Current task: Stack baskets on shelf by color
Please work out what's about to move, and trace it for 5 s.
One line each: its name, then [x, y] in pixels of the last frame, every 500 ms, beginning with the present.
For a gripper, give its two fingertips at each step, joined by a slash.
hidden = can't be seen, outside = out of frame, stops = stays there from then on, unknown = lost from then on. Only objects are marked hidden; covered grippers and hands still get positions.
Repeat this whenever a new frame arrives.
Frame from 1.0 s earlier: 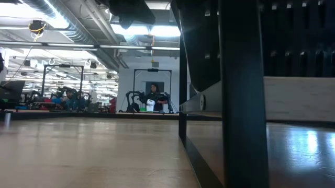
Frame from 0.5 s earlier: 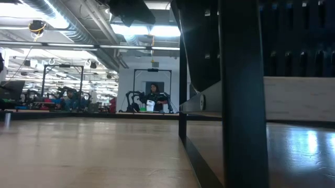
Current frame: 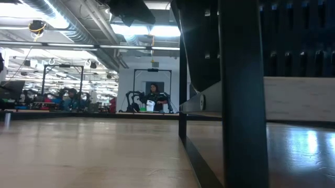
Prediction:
robot's left gripper: [154, 20]/[154, 19] [154, 20]/[154, 19] [155, 21]/[154, 20] [155, 22]/[154, 21] [155, 22]/[154, 21] [154, 21]/[154, 20] [143, 1]/outside outside outside outside outside

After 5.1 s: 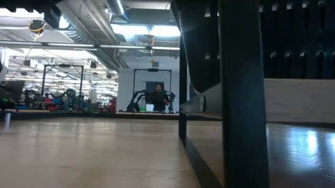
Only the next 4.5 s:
robot's left gripper: outside [81, 13]/[81, 13] [83, 29]/[83, 29] [83, 43]/[83, 43] stops
robot's right gripper: outside outside [296, 13]/[296, 13] [292, 26]/[292, 26] stops

